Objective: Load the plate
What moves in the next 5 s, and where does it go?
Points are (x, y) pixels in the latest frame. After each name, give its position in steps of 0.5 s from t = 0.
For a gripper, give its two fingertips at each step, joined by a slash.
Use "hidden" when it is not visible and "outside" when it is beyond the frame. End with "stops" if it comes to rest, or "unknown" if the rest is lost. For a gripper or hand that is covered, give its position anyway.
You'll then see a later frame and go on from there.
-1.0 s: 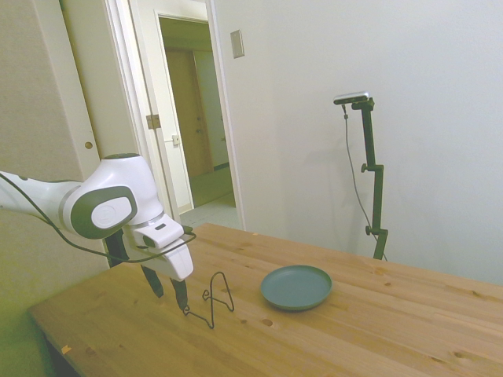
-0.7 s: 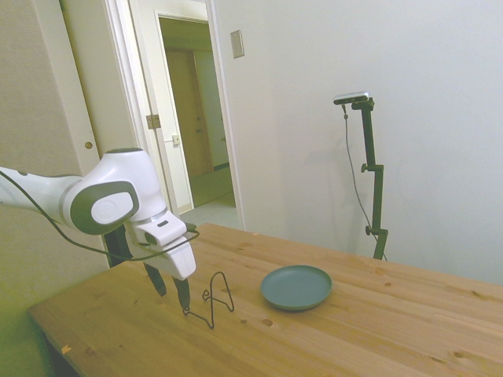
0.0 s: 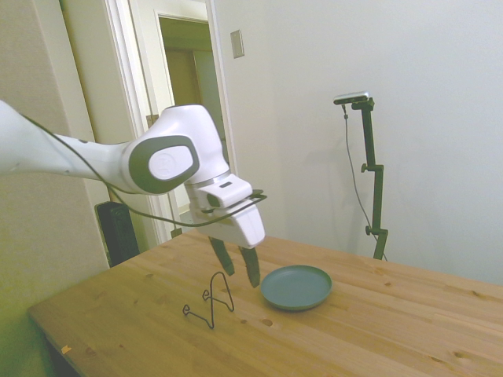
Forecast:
gripper: (254, 281)/(232, 271) (294, 279)/(270, 268) (311, 275)/(290, 261) (341, 285)/(315, 270) (350, 305)/(323, 286) (331, 304)/(308, 282) (325, 303)/(303, 282) (325, 305)/(303, 283) (325, 305)/(303, 283) (325, 306)/(307, 287) (322, 304)/(311, 294)

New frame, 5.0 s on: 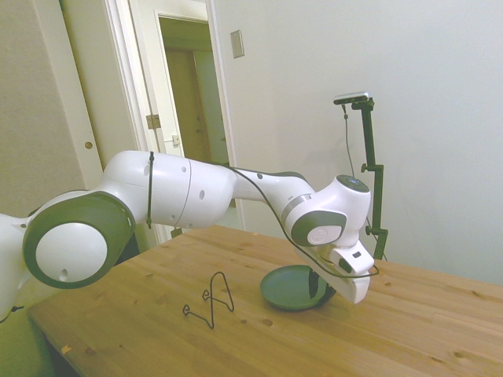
teal plate: (295, 287) (293, 285) (287, 269) (242, 222) (199, 208) (189, 226) (194, 248) (199, 266) (200, 269) (196, 264) (195, 265)
gripper: (322, 304)/(311, 294) (316, 300)/(316, 299) (311, 279)/(311, 279) (268, 221)/(268, 221) (212, 199)/(212, 199) (197, 213)/(197, 213) (203, 228)/(203, 228) (206, 243)/(206, 243) (207, 246)/(207, 246) (197, 236)/(197, 236) (197, 236)/(197, 236)

